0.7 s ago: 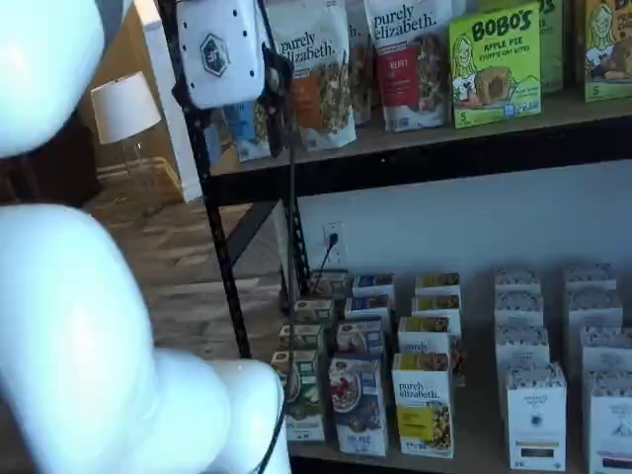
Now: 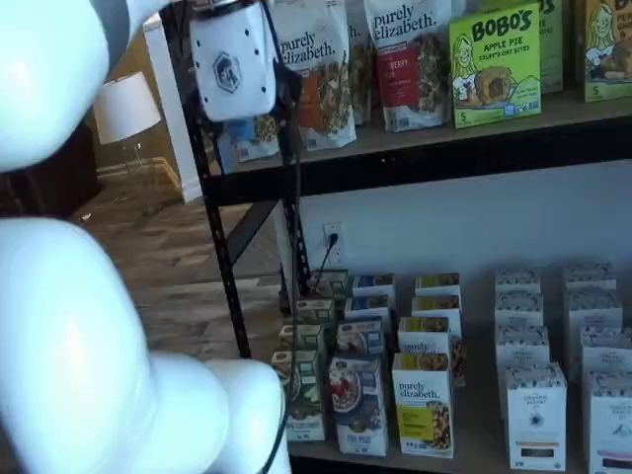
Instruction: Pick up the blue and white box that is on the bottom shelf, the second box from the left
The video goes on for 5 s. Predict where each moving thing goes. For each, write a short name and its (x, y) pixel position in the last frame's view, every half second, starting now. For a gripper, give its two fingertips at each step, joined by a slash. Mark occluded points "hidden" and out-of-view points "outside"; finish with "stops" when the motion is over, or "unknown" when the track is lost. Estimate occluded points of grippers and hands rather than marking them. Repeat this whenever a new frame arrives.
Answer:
gripper: (230, 163)/(286, 157) (253, 206)/(305, 202) (267, 243)/(317, 241) (274, 281)/(322, 281) (277, 310)/(321, 310) (290, 325)/(332, 324) (301, 346)/(342, 343) (304, 367)/(345, 365) (307, 373)/(346, 374) (308, 373)/(345, 372) (315, 366)/(351, 365)

